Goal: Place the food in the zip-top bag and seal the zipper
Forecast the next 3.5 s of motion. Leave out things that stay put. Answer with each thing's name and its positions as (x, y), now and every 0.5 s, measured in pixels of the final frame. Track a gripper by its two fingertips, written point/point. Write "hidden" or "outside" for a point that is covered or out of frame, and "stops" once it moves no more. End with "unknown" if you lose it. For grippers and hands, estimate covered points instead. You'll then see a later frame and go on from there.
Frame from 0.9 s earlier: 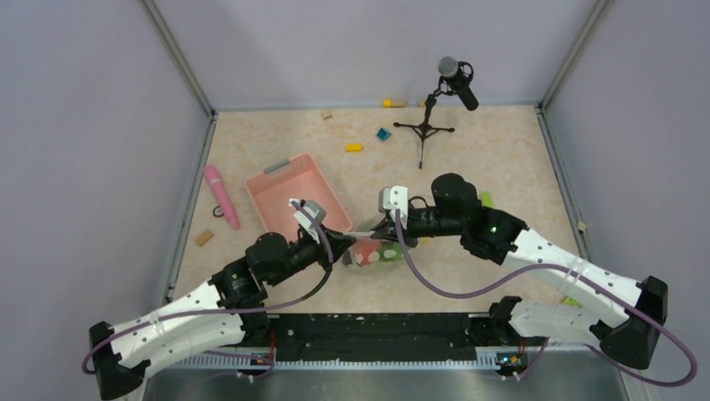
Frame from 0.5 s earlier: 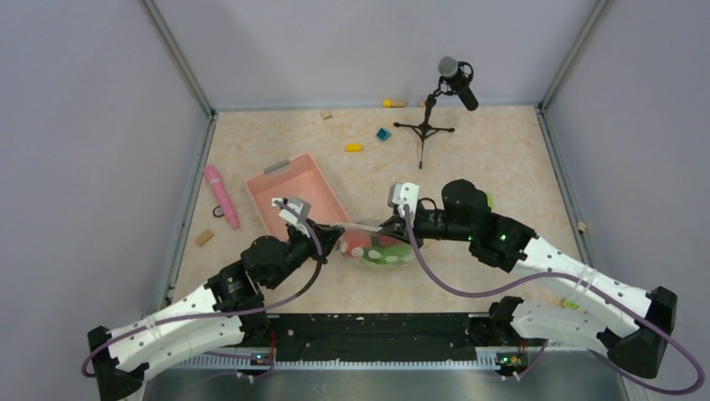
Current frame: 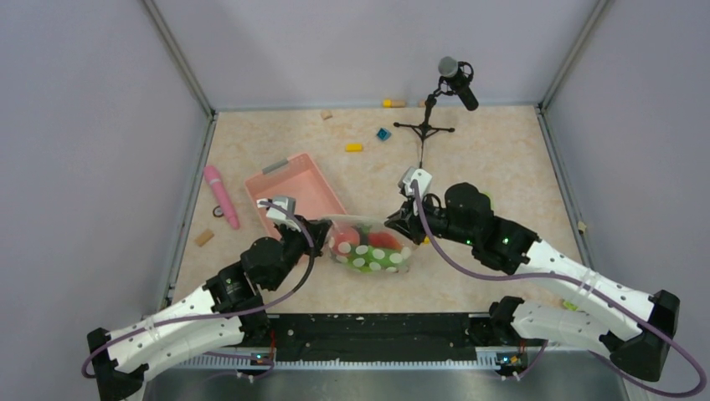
polka-dot zip-top bag with food: (368, 244) (362, 241) (362, 240) (362, 240) (367, 234) (384, 221) (413, 202) (426, 196)
robot's left gripper: (329, 220)/(329, 220) (319, 216)/(319, 216) (315, 217)/(315, 217) (315, 217)/(315, 217) (310, 219)/(340, 223) (309, 218)/(338, 222) (301, 218)/(332, 219) (296, 218)/(327, 217)
robot's right gripper: (386, 220)/(387, 219) (399, 216)/(400, 216) (413, 214)/(414, 214) (420, 213)/(420, 212) (421, 212)/(421, 212) (439, 187)/(440, 187) (472, 176)/(473, 176) (476, 171)/(505, 186)

